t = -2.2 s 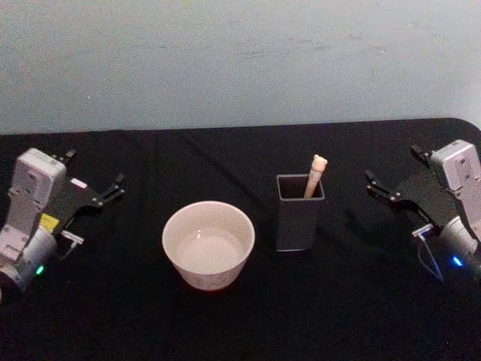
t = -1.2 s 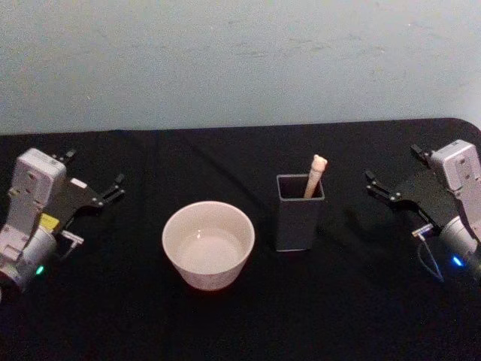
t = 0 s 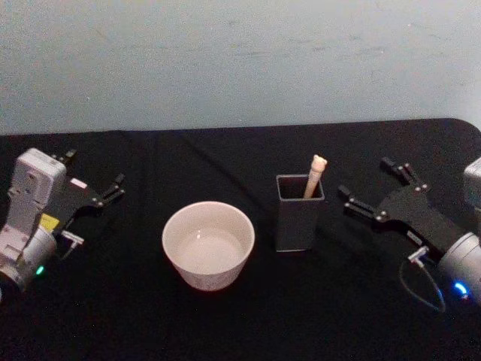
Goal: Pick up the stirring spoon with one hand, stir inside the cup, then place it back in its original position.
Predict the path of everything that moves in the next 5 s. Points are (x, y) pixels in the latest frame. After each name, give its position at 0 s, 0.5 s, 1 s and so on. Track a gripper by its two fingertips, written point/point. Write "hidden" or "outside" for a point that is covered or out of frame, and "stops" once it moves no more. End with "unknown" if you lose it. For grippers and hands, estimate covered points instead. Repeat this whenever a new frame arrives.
metal spoon with bear-topped cream handle: (307, 197) (307, 197) (307, 197) (307, 197) (307, 197) (307, 197) (307, 197) (307, 195) (307, 193) (307, 190) (313, 165)
robot's right gripper: (344, 190)/(385, 163) (316, 178)/(353, 154) (306, 173)/(341, 153) (301, 172)/(334, 154) (301, 172)/(334, 155) (301, 172)/(334, 155) (303, 171)/(331, 156) (311, 166)/(324, 160) (315, 165)/(322, 162) (312, 161)/(319, 157) (321, 132)/(328, 128)

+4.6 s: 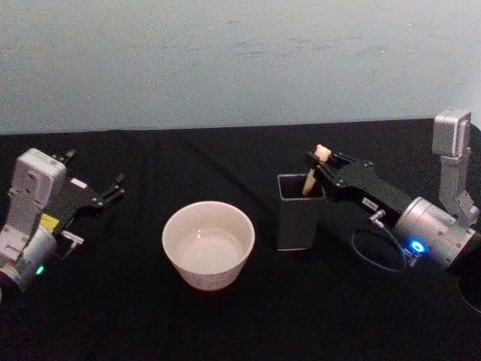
metal spoon with bear-topped cream handle: (307, 190) (314, 159) (299, 142) (266, 144) (229, 189) (211, 218) (206, 221) (217, 218) (222, 213) (221, 206) (219, 198)
robot's right gripper: (312, 157)/(319, 153) (324, 125)/(331, 121) (330, 88)/(338, 84) (278, 104)/(285, 99) (227, 156)/(233, 149) (204, 191)/(210, 183) (189, 186)/(195, 178) (208, 172)/(214, 165) (208, 191)/(214, 183) (183, 187)/(189, 180) (200, 156)/(207, 150)

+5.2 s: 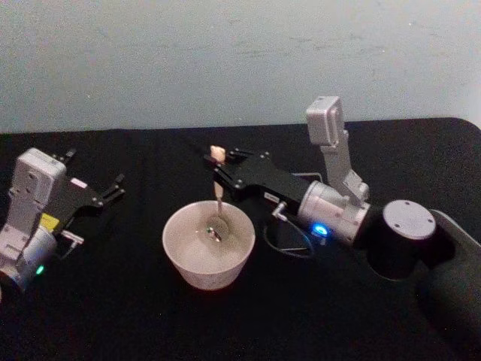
metal spoon with bear-topped cream handle: (218, 195) (209, 200) (200, 205) (192, 210) (219, 203) (225, 219) (198, 224) (204, 201) (219, 210) (222, 190) (262, 141)
robot's right gripper: (209, 159)/(216, 153) (221, 184)/(227, 176) (190, 201)/(196, 192) (182, 176)/(189, 168) (215, 160)/(222, 154) (219, 185)/(226, 178) (188, 189)/(194, 182) (194, 168)/(201, 161) (212, 176)/(218, 169) (220, 153)/(227, 147) (269, 100)/(277, 96)

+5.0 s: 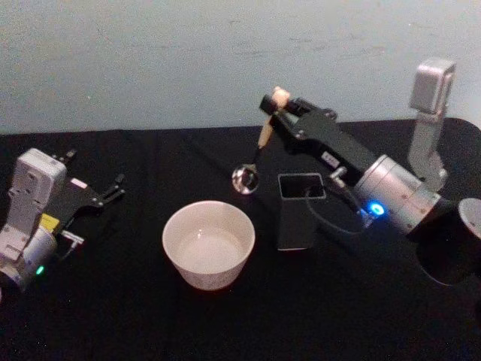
metal spoon with bear-topped cream handle: (262, 141) (279, 143) (297, 145) (315, 147) (310, 166) (307, 184) (308, 189) (308, 189) (309, 196) stops
robot's right gripper: (269, 100)/(277, 96) (314, 86)/(323, 82) (326, 96)/(335, 92) (324, 108)/(332, 104) (316, 131)/(324, 127) (310, 148)/(318, 145) (310, 154)/(318, 151) (310, 154)/(318, 151) (304, 155)/(321, 148) (297, 158)/(329, 145) (311, 130)/(351, 114)

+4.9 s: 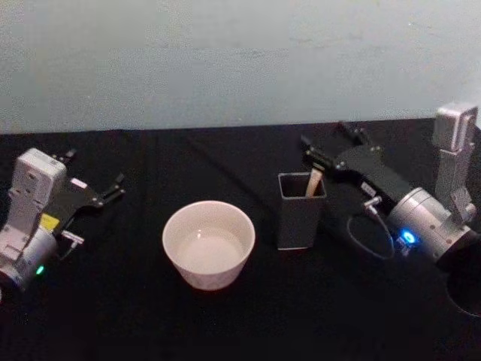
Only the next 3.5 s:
robot's right gripper: (303, 143)/(341, 127) (346, 130)/(395, 114) (348, 178)/(393, 166) (348, 176)/(393, 163) stops

